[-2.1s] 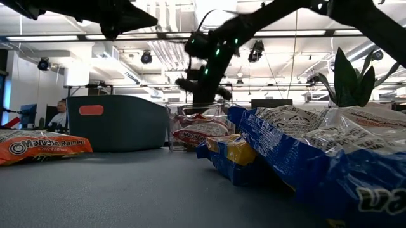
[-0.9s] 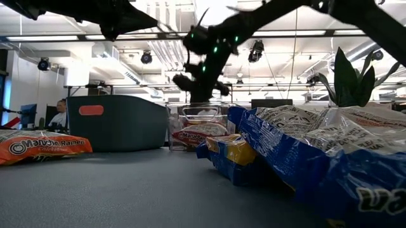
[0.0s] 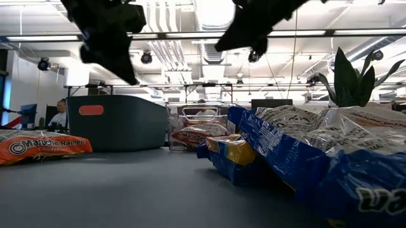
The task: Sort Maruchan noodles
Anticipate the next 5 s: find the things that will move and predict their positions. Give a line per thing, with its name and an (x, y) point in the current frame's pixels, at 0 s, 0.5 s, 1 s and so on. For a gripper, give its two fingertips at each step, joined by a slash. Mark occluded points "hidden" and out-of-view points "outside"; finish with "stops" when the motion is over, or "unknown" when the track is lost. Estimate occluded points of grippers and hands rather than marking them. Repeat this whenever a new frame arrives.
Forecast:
orange chicken ramen packet: (30, 146) (30, 146) (30, 146) (30, 146) (34, 146) (37, 146) (37, 146) (37, 146) (63, 147) (76, 148) (76, 148)
robot's left gripper: (135, 83)/(135, 83) (68, 87)/(72, 87) (43, 124)/(50, 132) (48, 141)/(55, 149) (56, 145)/(56, 145) (94, 104)/(94, 104) (50, 99)/(50, 99) (31, 133)/(31, 133) (87, 124)/(87, 124) (74, 114)/(74, 114) (49, 120)/(49, 120)
robot's right gripper: (215, 49)/(215, 49) (231, 56)/(231, 56) (231, 54)/(231, 54) (231, 54)/(231, 54) (231, 55)/(231, 55) (231, 57)/(231, 57) (222, 58)/(222, 58) (219, 51)/(219, 51) (219, 50)/(219, 50) (200, 41)/(200, 41) (157, 88)/(157, 88)

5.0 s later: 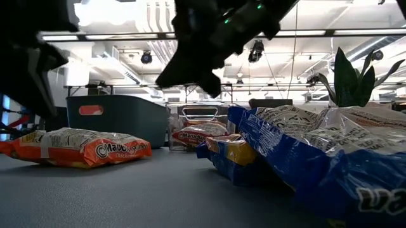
orange chicken ramen packet: (76, 148) (74, 144) (72, 139) (71, 138) (71, 137) (71, 137) (77, 135) (85, 130) (91, 129) (96, 121) (100, 113)
robot's left gripper: (51, 117)/(51, 117) (43, 148)/(43, 148) (31, 152)/(31, 152) (32, 152)/(32, 152) (34, 152)/(34, 152) (38, 150)/(38, 150) (46, 149)/(46, 149) (53, 131)/(53, 131) (69, 90)/(64, 88) (79, 52)/(76, 43) (76, 68)/(74, 59)
robot's right gripper: (158, 84)/(158, 84) (133, 110)/(134, 111) (130, 108)/(145, 123) (120, 95)/(141, 118) (113, 97)/(135, 121) (102, 96)/(120, 119) (104, 110)/(116, 124) (106, 98)/(114, 109) (109, 100)/(116, 109) (112, 80)/(117, 89) (111, 75)/(117, 82)

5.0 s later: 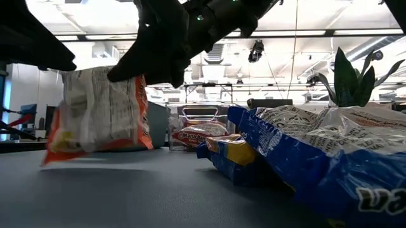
orange chicken ramen packet: (100, 113) (104, 111) (102, 109) (97, 106) (95, 105) (101, 80) (116, 47) (118, 58) (111, 89) (109, 103) hidden
robot's left gripper: (75, 68)/(72, 59) (66, 76)/(63, 67) (67, 81)/(61, 70) (74, 97)/(71, 90) (75, 91)/(73, 88) (77, 70)/(75, 66) (99, 16)/(99, 15) (119, 34)/(120, 35) (113, 81)/(113, 83) (116, 87)/(115, 89) (119, 82)/(116, 88)
robot's right gripper: (112, 76)/(118, 83) (111, 74)/(116, 76) (109, 72)/(115, 75) (106, 67)/(112, 71) (106, 68)/(113, 73) (126, 34)/(135, 48) (195, 9)/(195, 29) outside/(224, 3) outside/(227, 12) stops

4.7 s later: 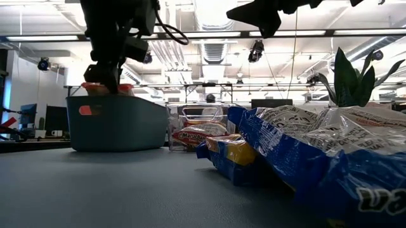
blue and yellow soy sauce ramen packet: (242, 160) (242, 160) (242, 160) (242, 160) (242, 160) (242, 159) (235, 156) (231, 150) stops
blue ramen packet with white printed back: (339, 160) (339, 160) (339, 160) (339, 160) (339, 160) (340, 159) (341, 165) (339, 170) stops
robot's left gripper: (117, 87)/(115, 91) (128, 66)/(125, 71) (153, 45)/(154, 45) (160, 55)/(160, 55) (164, 57)/(165, 58) (165, 58)/(165, 59) (165, 58)/(165, 59) (171, 60)/(170, 59) (198, 106)/(197, 108) (205, 127)/(205, 127) (202, 140)/(202, 140)
robot's right gripper: outside/(227, 13) outside/(227, 13) (237, 2)/(233, 29) (260, 5)/(259, 41) (311, 93)/(308, 99) (270, 127)/(270, 127) (250, 140)/(249, 140) (237, 101)/(237, 102) (285, 103)/(285, 104) (273, 114)/(275, 119) (267, 119)/(287, 141)

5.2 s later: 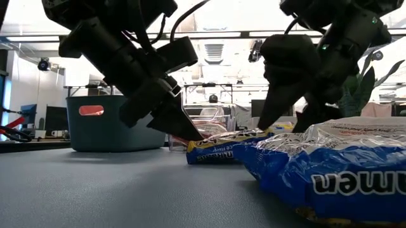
blue and yellow soy sauce ramen packet: (233, 146) (234, 140) (234, 136) (232, 131) (231, 125) (244, 110) (256, 95) (266, 85) (265, 96) (270, 104) (273, 106)
robot's left gripper: (198, 143)/(198, 143) (196, 146)/(196, 146) (196, 146)/(196, 146) (192, 125)/(192, 125) (185, 66)/(185, 66) (169, 33)/(169, 33) (170, 36)/(170, 36) (170, 36)/(170, 36) (168, 39)/(168, 39) (168, 39)/(168, 39) (169, 44)/(169, 44)
robot's right gripper: (261, 130)/(283, 153) (233, 122)/(255, 148) (229, 130)/(244, 148) (229, 128)/(242, 146) (228, 120)/(237, 132) (235, 60)/(241, 73) (244, 48)/(247, 56) (266, 73)/(271, 76) (263, 84)/(267, 83) (270, 95)/(271, 93) (270, 95)/(271, 93)

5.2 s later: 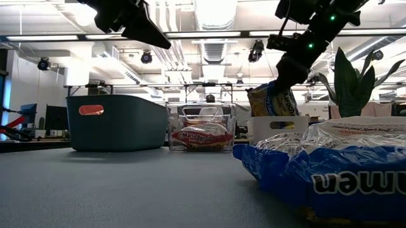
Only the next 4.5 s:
blue and yellow soy sauce ramen packet: (273, 106) (273, 107) (273, 107) (275, 109) (276, 107) (276, 101) (278, 109) (279, 114) stops
robot's left gripper: (169, 46)/(169, 46) (170, 45)/(170, 45) (170, 45)/(170, 45) (170, 45)/(170, 45) (170, 45)/(170, 45) (170, 45)/(170, 45) (170, 44)/(170, 44) (170, 44)/(170, 44) (171, 45)/(171, 45) (169, 28)/(169, 28)
robot's right gripper: (270, 95)/(271, 93) (270, 96)/(271, 94) (270, 97)/(274, 92) (268, 92)/(270, 90) (270, 89)/(270, 89) (272, 77)/(272, 77) (272, 83)/(272, 83) (270, 80)/(271, 79) (269, 42)/(269, 45) outside

